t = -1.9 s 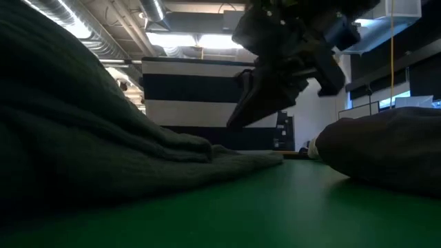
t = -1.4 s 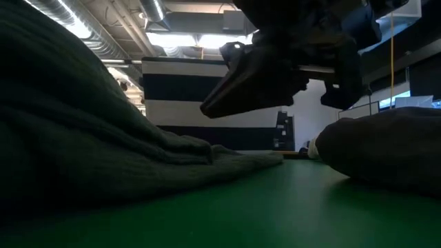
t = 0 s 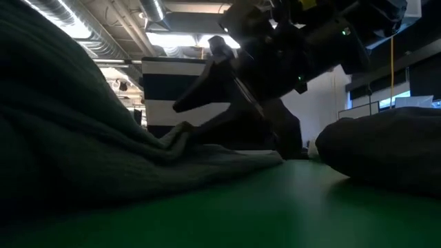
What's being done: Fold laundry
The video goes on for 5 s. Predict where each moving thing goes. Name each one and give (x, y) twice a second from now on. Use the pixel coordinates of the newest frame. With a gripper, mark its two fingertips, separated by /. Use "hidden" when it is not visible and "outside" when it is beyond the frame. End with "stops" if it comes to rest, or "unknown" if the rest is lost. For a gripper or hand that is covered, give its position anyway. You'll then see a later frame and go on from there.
dark green garment: (77, 134) (77, 136) (85, 148) (84, 145) (83, 143) (83, 143) (83, 143) (83, 143) (83, 141) (83, 137) (83, 134)
robot's left gripper: outside outside outside outside outside (65, 41)/outside (71, 77)/(20, 45) (123, 64)/(83, 64) (120, 94)/(75, 104) (137, 99)/(116, 107) (130, 103)/(130, 103)
robot's right gripper: (187, 138)/(177, 109) (182, 134)/(175, 108) (181, 133)/(176, 109) (167, 112)/(170, 96) (155, 88)/(158, 77) (200, 89)/(190, 78) (196, 91)/(194, 89) stops

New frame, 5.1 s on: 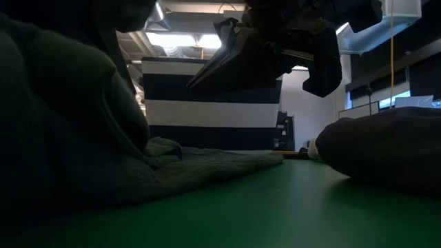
dark green garment: (84, 132) (83, 138) (82, 143) (83, 145) (83, 145) (83, 145) (82, 145) (82, 144) (82, 143) (83, 144) (83, 147)
robot's left gripper: (132, 98)/(132, 98) (59, 87)/(59, 87) outside outside outside outside outside (10, 29)/outside outside outside (54, 28)/(50, 18)
robot's right gripper: (193, 91)/(191, 89) (194, 93)/(192, 91) (194, 91)/(192, 89) (190, 67)/(187, 67) (164, 111)/(163, 111) (139, 139)/(139, 139) (132, 128)/(132, 128) (131, 127)/(131, 126) (130, 125)/(130, 124) (121, 111)/(121, 110) (99, 71)/(99, 71)

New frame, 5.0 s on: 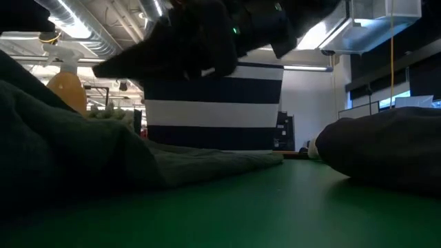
robot's left gripper: (54, 28)/(50, 18) (68, 42)/(68, 34) (56, 18)/(42, 1) (36, 34)/outside (48, 1)/outside (56, 33)/(20, 5) (21, 38)/outside outside outside outside outside
robot's right gripper: (99, 71)/(99, 71) (95, 57)/(95, 57) (116, 68)/(116, 68) (141, 71)/(141, 71) (154, 56)/(154, 56) (160, 57)/(160, 57) (161, 58)/(161, 58) (162, 59)/(162, 59) (165, 64)/(165, 64) (168, 67)/(168, 67) (168, 68)/(168, 68)

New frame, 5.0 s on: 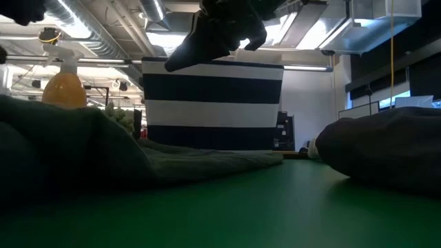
dark green garment: (87, 153) (86, 152) (87, 153) (87, 153) (87, 153) (87, 153) (87, 153) (90, 155) (94, 157) (98, 155) (103, 156)
robot's left gripper: outside outside outside (98, 57)/(93, 53) (130, 48)/(127, 46) stops
robot's right gripper: (168, 68)/(168, 68) (181, 82)/(181, 82) (196, 100)/(195, 100) (186, 98)/(186, 98) (186, 98)/(186, 98) (183, 95)/(183, 95) (154, 59)/(154, 58) (186, 100)/(186, 100) (218, 171)/(218, 170) (252, 170)/(252, 170) (257, 169)/(257, 169)

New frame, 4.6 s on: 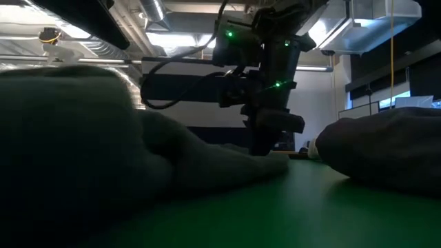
dark green garment: (99, 154) (104, 157) stops
robot's left gripper: (129, 47)/(127, 45) (129, 47)/(127, 45) (129, 47)/(127, 45) (129, 47)/(127, 45) (129, 47)/(127, 45) (129, 47)/(127, 45) (129, 47)/(127, 45) (130, 46)/(128, 43) (100, 43)/(95, 41) (3, 63)/outside outside
robot's right gripper: (256, 170)/(256, 170) (256, 169)/(256, 169) (252, 169)/(252, 168) (249, 168)/(249, 168) (249, 168)/(249, 168) (249, 168)/(249, 168) (251, 160)/(250, 160) (248, 153)/(248, 153) (256, 147)/(256, 147) (251, 144)/(251, 143) (248, 143)/(248, 143)

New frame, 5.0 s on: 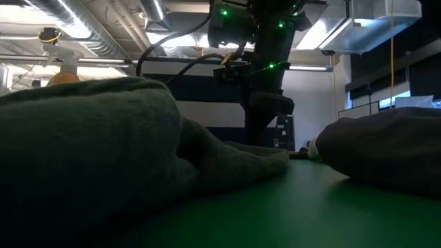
robot's left gripper: outside outside outside outside outside outside outside outside outside (16, 76)/(12, 76) (46, 67)/(32, 68)
robot's right gripper: (248, 143)/(248, 143) (244, 134)/(244, 134) (244, 134)/(244, 134) (240, 134)/(240, 133) (240, 134)/(240, 134) (231, 131)/(230, 131) (230, 131)/(230, 131) stops

